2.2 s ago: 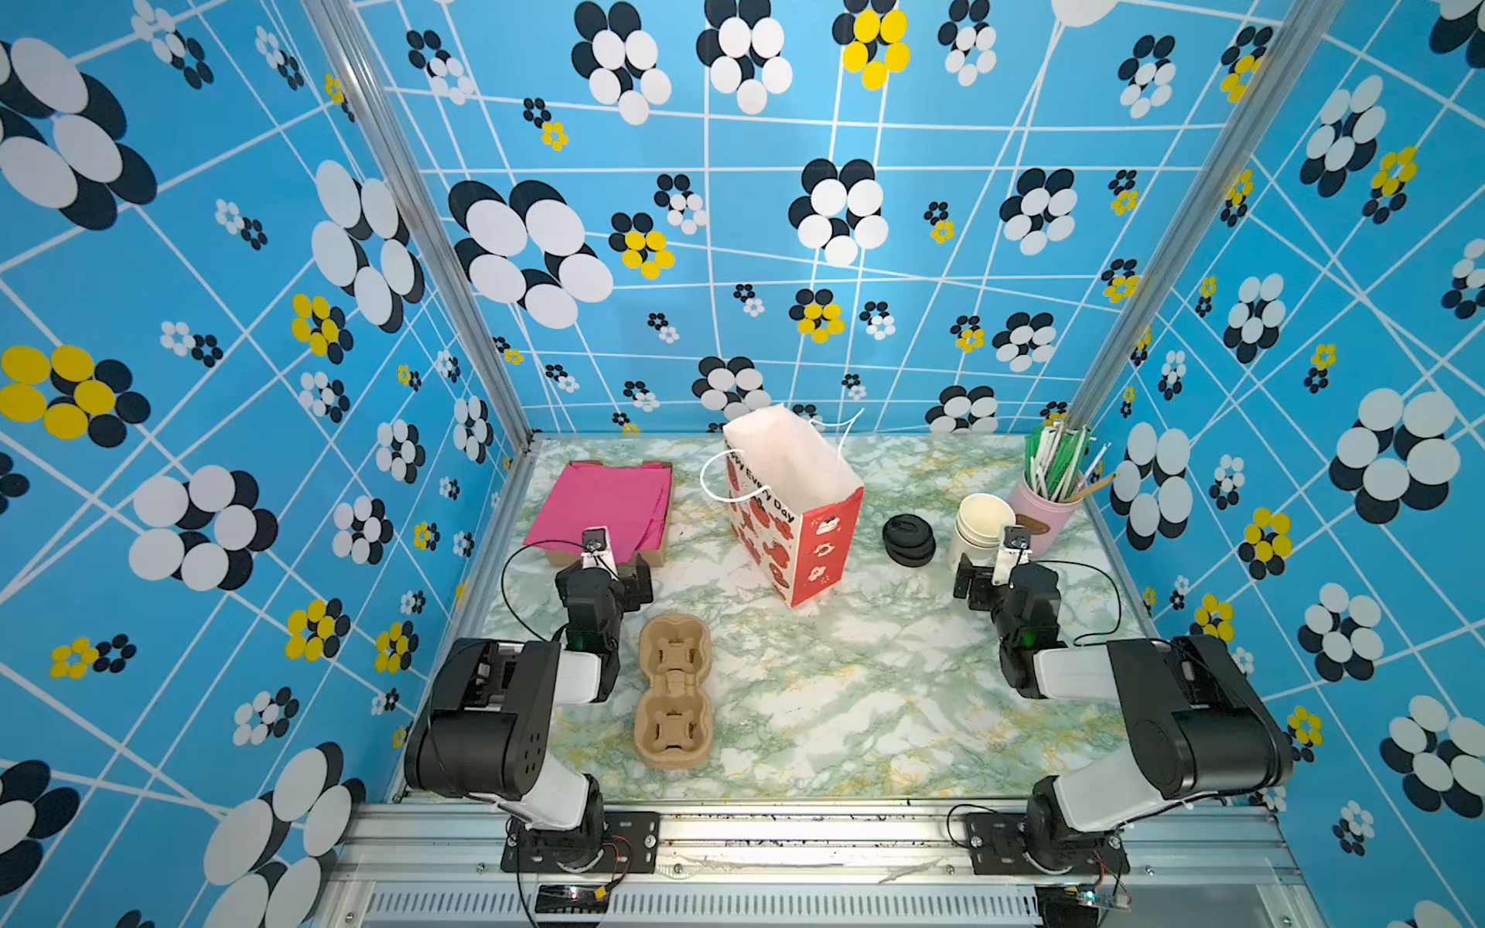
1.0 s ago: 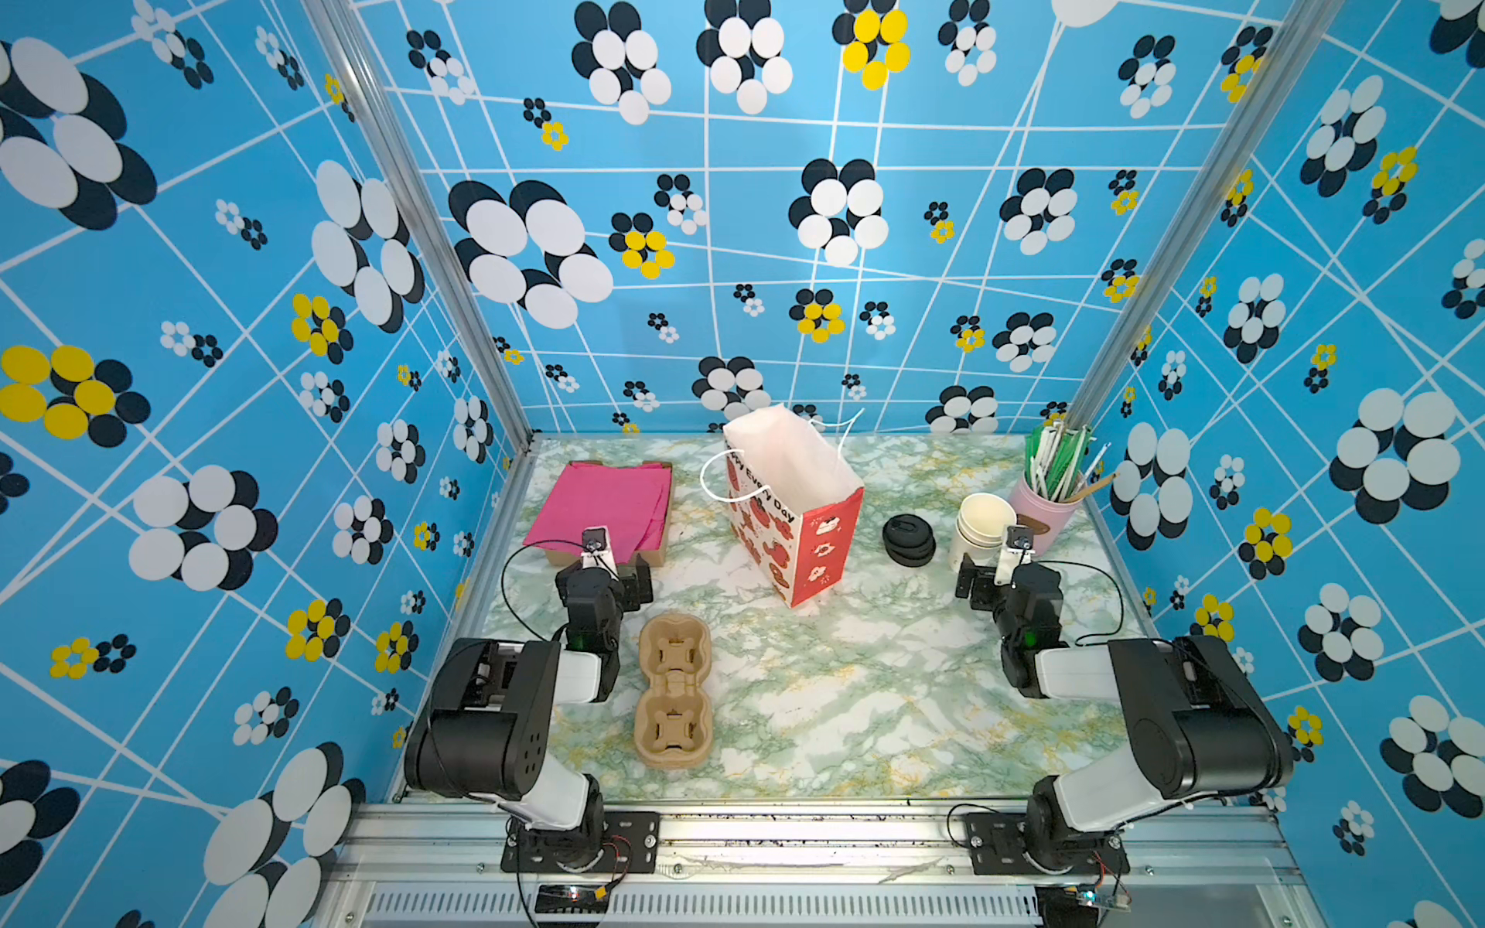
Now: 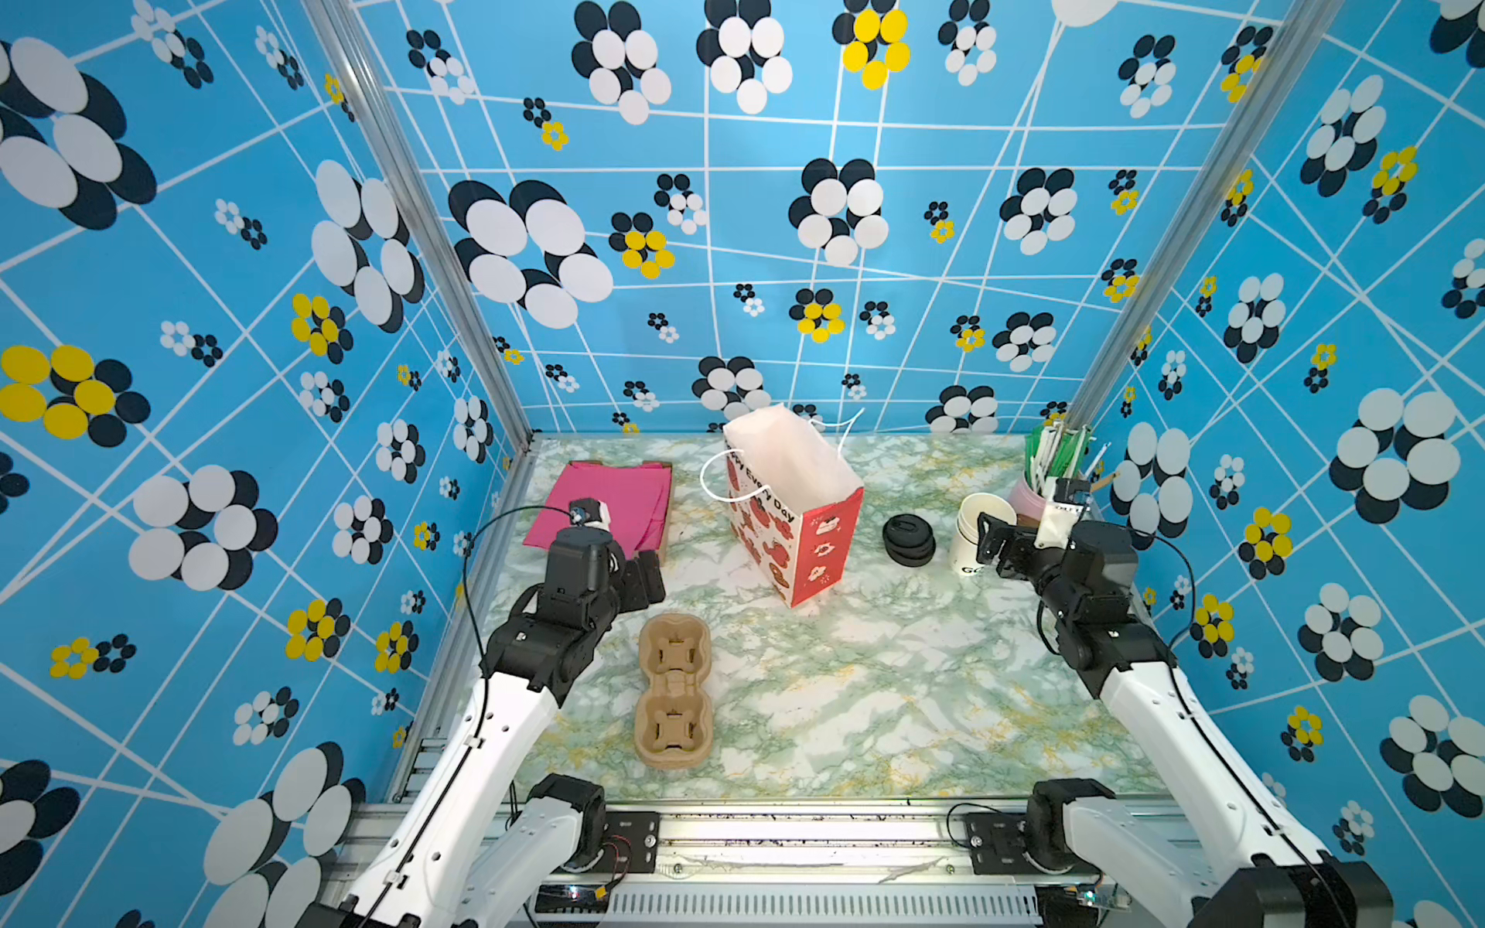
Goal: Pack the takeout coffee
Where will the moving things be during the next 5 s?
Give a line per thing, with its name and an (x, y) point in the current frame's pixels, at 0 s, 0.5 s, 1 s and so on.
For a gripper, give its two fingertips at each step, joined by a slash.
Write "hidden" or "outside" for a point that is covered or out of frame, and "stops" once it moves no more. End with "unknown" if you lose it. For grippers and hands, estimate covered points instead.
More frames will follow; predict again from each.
brown cardboard cup carrier: (675, 689) (675, 689) (675, 689) (680, 688) (696, 687) (762, 684) (855, 679) (916, 679) (949, 682) stops
robot's left gripper: (600, 569)/(656, 559) (616, 663)/(665, 651) (631, 663)/(663, 655) (643, 652)/(662, 646) (656, 652)/(666, 648) (713, 658)/(721, 654) (823, 638)/(832, 636) (893, 639)/(902, 636) (892, 638)/(928, 632) (834, 563)/(900, 565) (768, 585)/(828, 598)
robot's right gripper: (981, 517)/(1041, 525) (947, 536)/(1001, 535) (923, 545)/(975, 538) (923, 546)/(974, 538) (924, 545)/(976, 537) (934, 541)/(988, 534) (952, 544)/(1012, 542) (991, 533)/(1056, 540) (994, 530)/(1058, 538) (988, 519)/(1045, 524) (959, 518)/(999, 516)

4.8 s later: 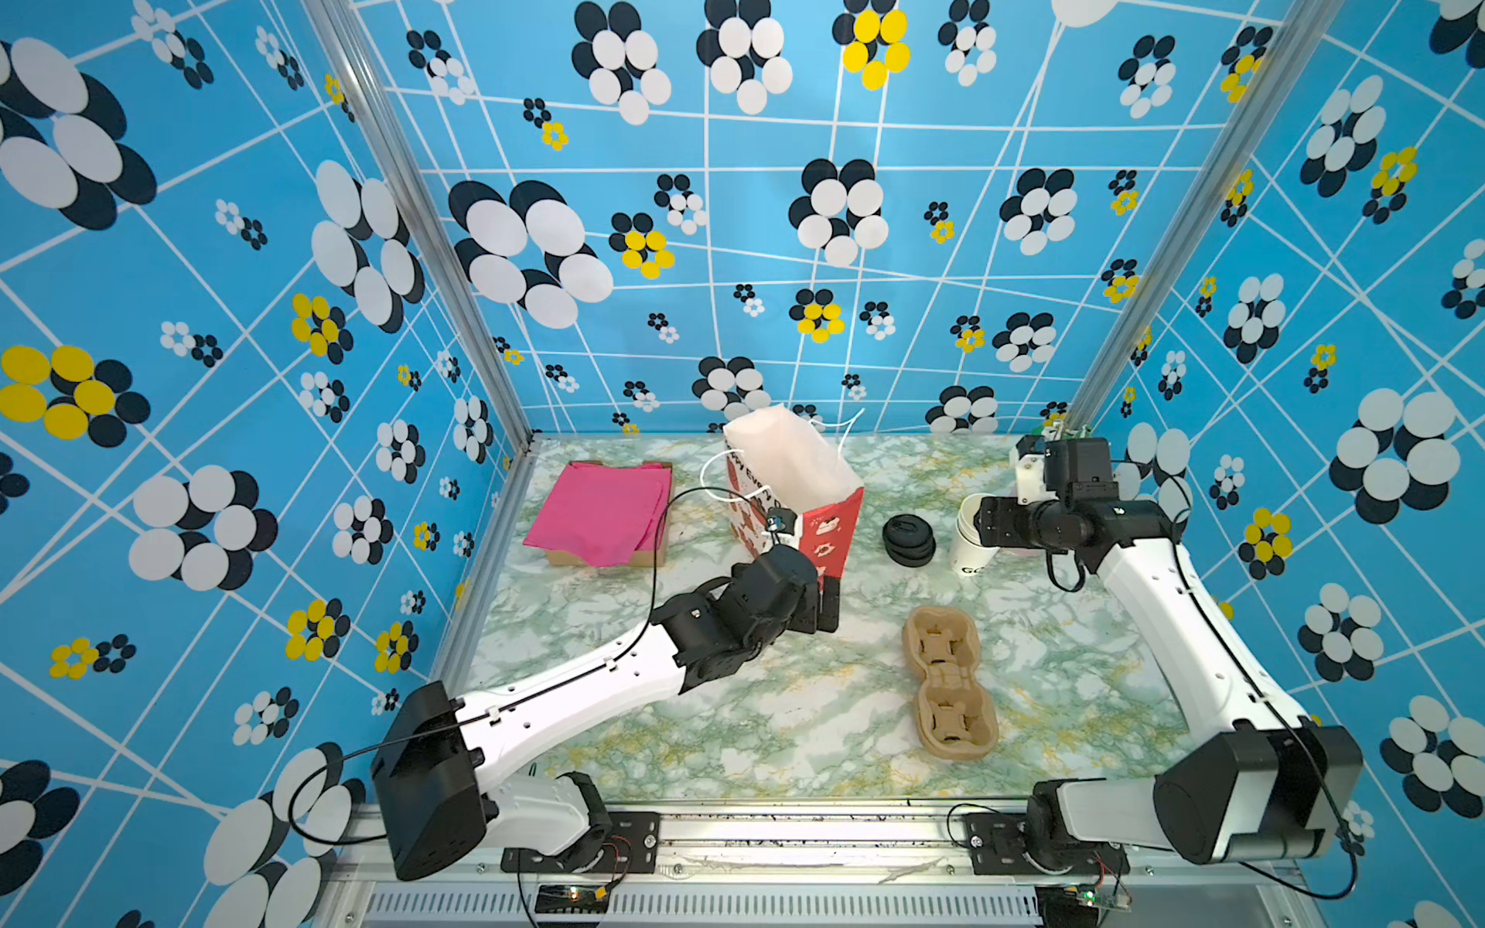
white paper cup: (984, 529) (984, 529) (988, 541) (991, 538) (995, 534) (995, 537) (995, 540) (995, 544) (995, 545) (993, 547) (1013, 550)
white paper cup stack: (979, 538) (979, 538) (986, 550) (988, 547) (990, 544) (991, 547) (991, 549) (991, 554) (991, 554) (987, 557) (1006, 559)
robot's left gripper: (775, 573)/(837, 583) (787, 589)/(844, 607) (807, 593)/(861, 612) (832, 585)/(887, 602) (859, 574)/(914, 588) (906, 573)/(956, 568) (931, 567)/(977, 553) (942, 560)/(986, 545) (930, 563)/(975, 549) (926, 531)/(978, 522) (979, 527)/(1029, 519)
robot's right gripper: (976, 520)/(1023, 521) (956, 522)/(980, 519) (967, 527)/(968, 527) (971, 526)/(973, 525) (982, 513)/(983, 513) (979, 524)/(980, 524) (978, 525)/(979, 525) (981, 528)/(982, 528) (978, 529)/(980, 529) (976, 531)/(978, 530) (1002, 530)/(1003, 530)

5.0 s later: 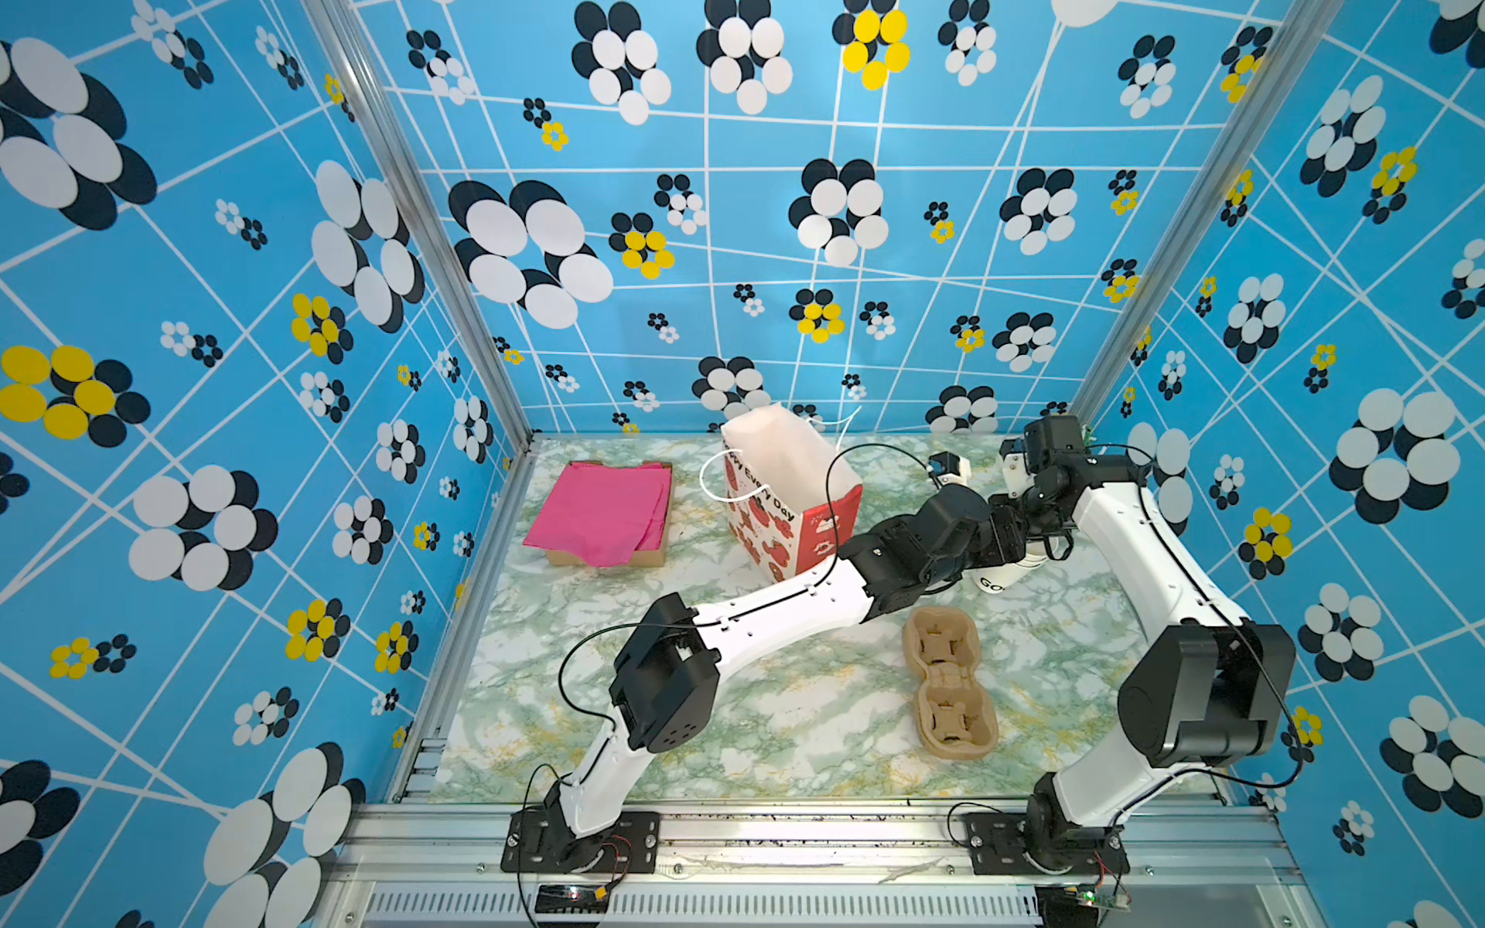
robot's left gripper: (979, 527)/(1028, 520) (983, 495)/(1023, 480) (986, 499)/(1016, 488) (982, 498)/(1010, 487) (950, 521)/(979, 511) (960, 531)/(987, 519) (963, 532)/(989, 520) (957, 544)/(982, 532) stops

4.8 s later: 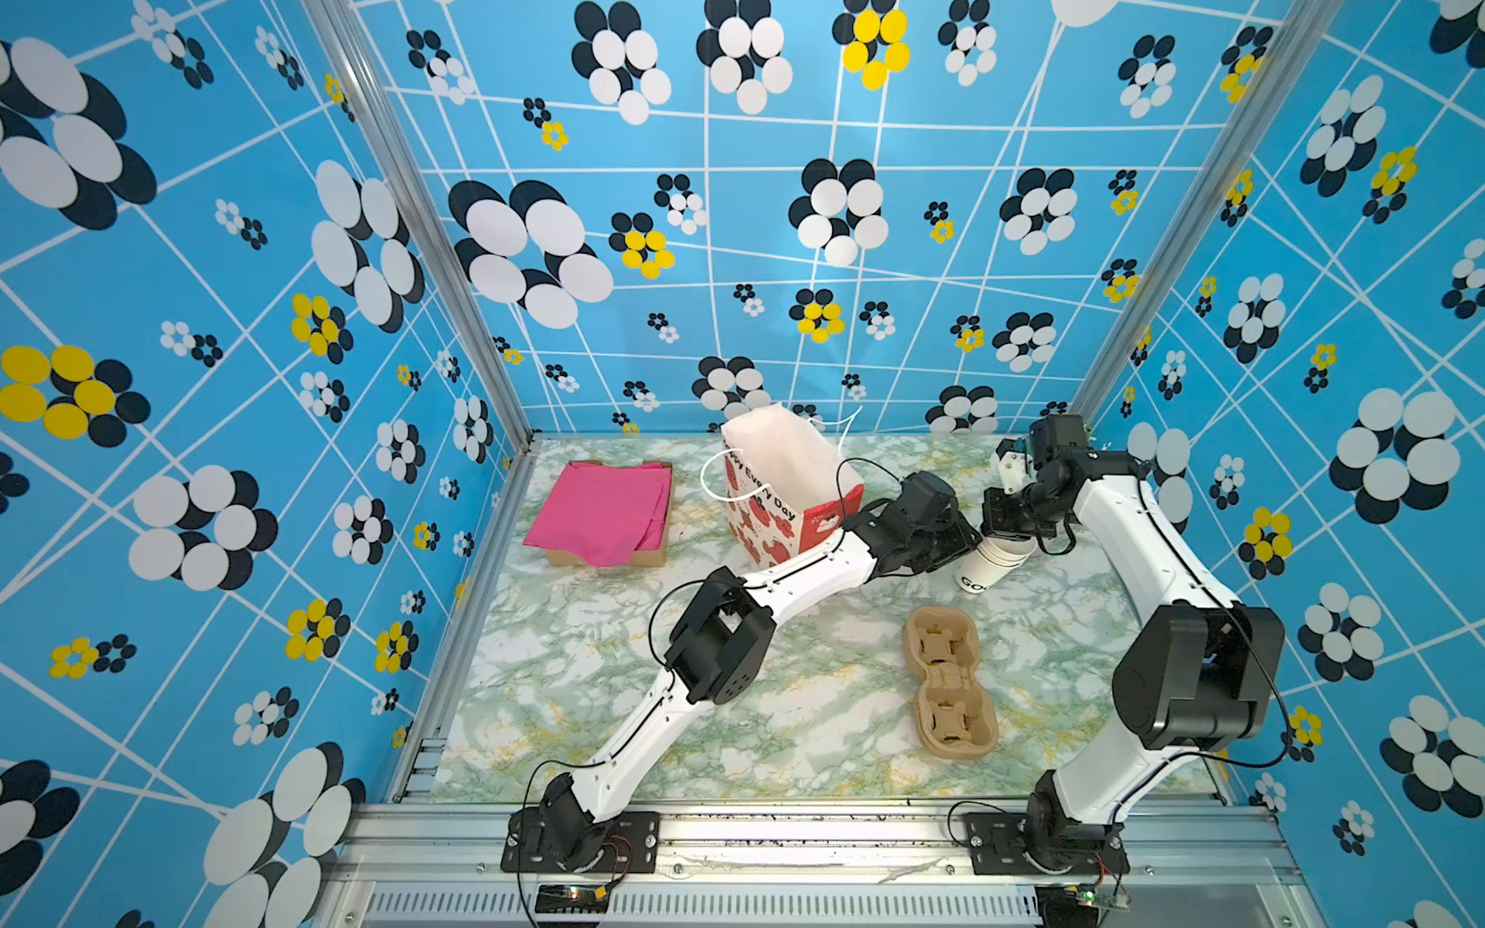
white paper cup: (1000, 550) (1002, 538) (1009, 515) (1008, 504) (1006, 493) (970, 506) (910, 569) (861, 633) (838, 649) (825, 659) (824, 660)
robot's left gripper: (958, 549)/(982, 537) (953, 552)/(977, 539) (949, 553)/(976, 540) (952, 541)/(987, 528) (965, 510)/(1012, 501) (876, 540)/(935, 548) (786, 594)/(846, 628) (781, 596)/(836, 643) (713, 582)/(775, 612) (679, 583)/(742, 598) (684, 583)/(747, 598)
robot's right gripper: (982, 529)/(983, 529) (986, 515)/(987, 515) (1001, 492)/(1003, 492) (1019, 477)/(1020, 477) (1019, 474)/(1020, 474) (969, 490)/(971, 490) (905, 569)/(907, 569) (851, 636)/(852, 635) (821, 664)/(822, 663) (817, 672)/(817, 670) (809, 684)/(819, 657)

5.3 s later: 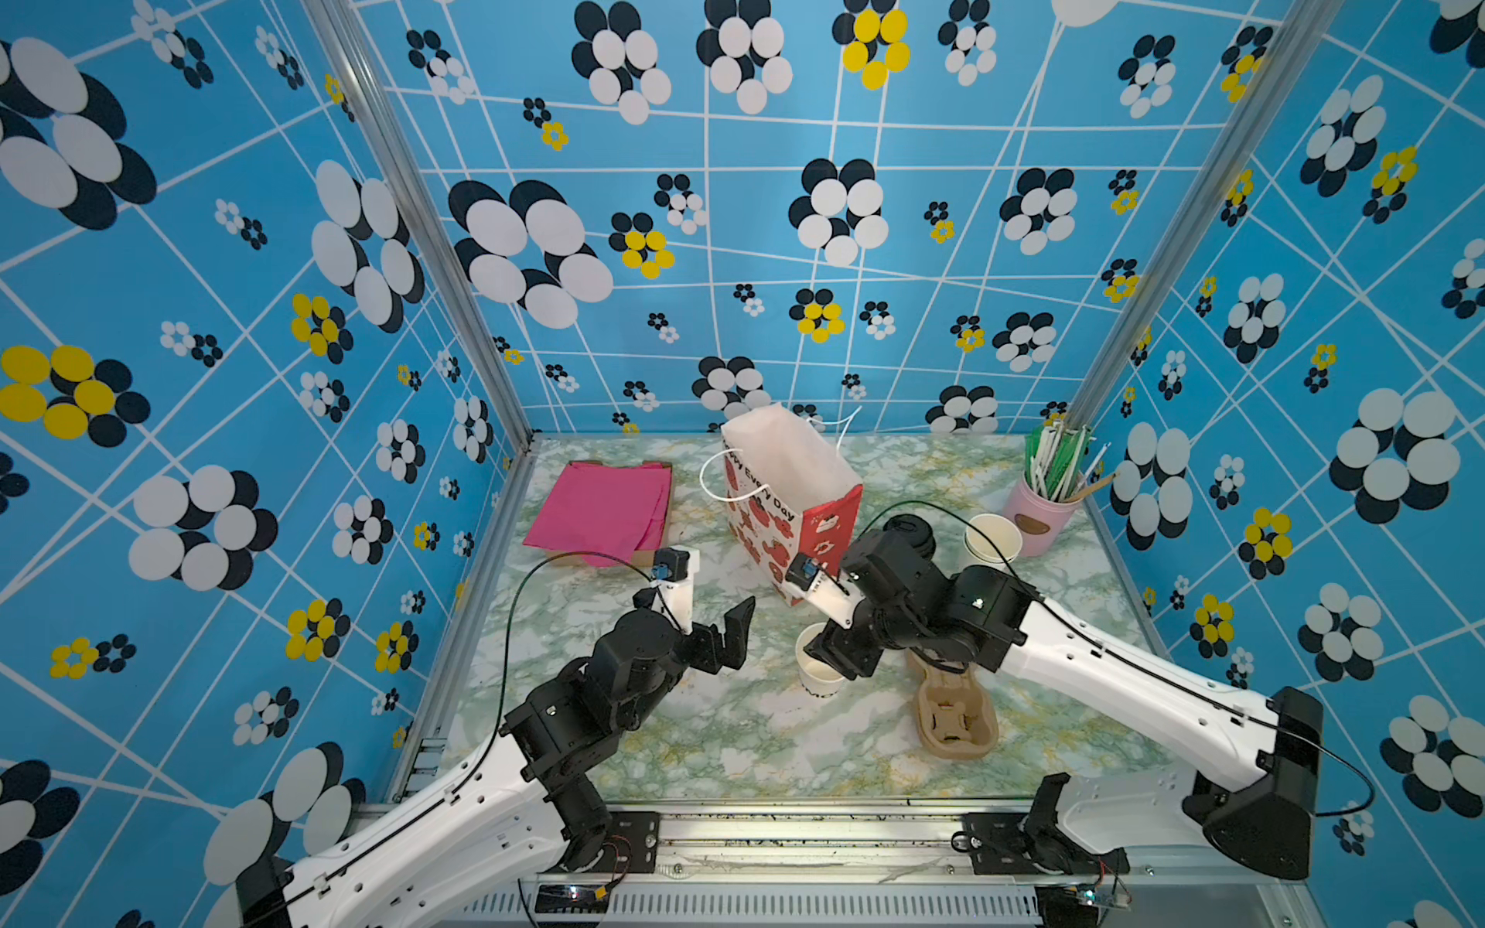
black cup lid: (910, 536) hidden (910, 536) (910, 536) (910, 536) (910, 536) (910, 536) (910, 536) (910, 529) (915, 483) (930, 477)
robot's left gripper: (691, 584)/(753, 601) (707, 586)/(766, 608) (722, 593)/(778, 619) stops
robot's right gripper: (808, 650)/(830, 611) (879, 552)/(932, 529) (885, 509)/(937, 494) (886, 524)/(933, 507) (889, 533)/(930, 515) (892, 538)/(926, 522) (891, 541)/(926, 525) (891, 542)/(924, 527) (890, 539)/(922, 525) (901, 487)/(937, 473) (922, 482)/(962, 468)

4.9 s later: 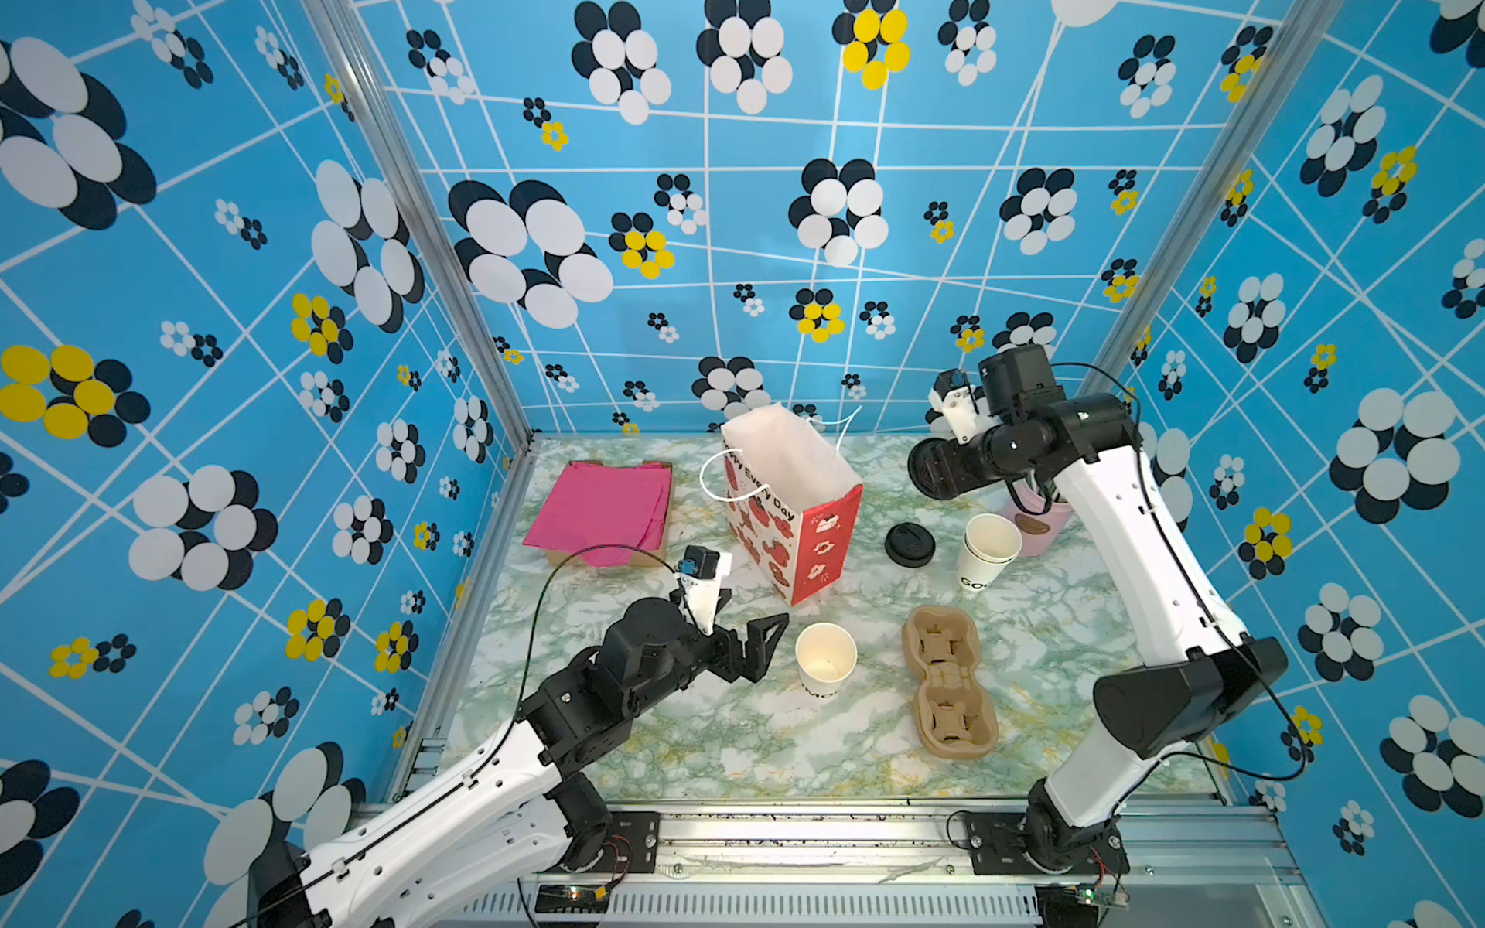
black cup lid: (937, 469) (884, 531) (849, 622) (839, 635) (831, 642) (824, 650) stops
robot's right gripper: (922, 477)/(963, 464) (875, 547)/(907, 522) (844, 639)/(867, 607) (831, 658)/(853, 625) (827, 667)/(848, 633) (821, 665)/(842, 630) (818, 668)/(840, 631) stops

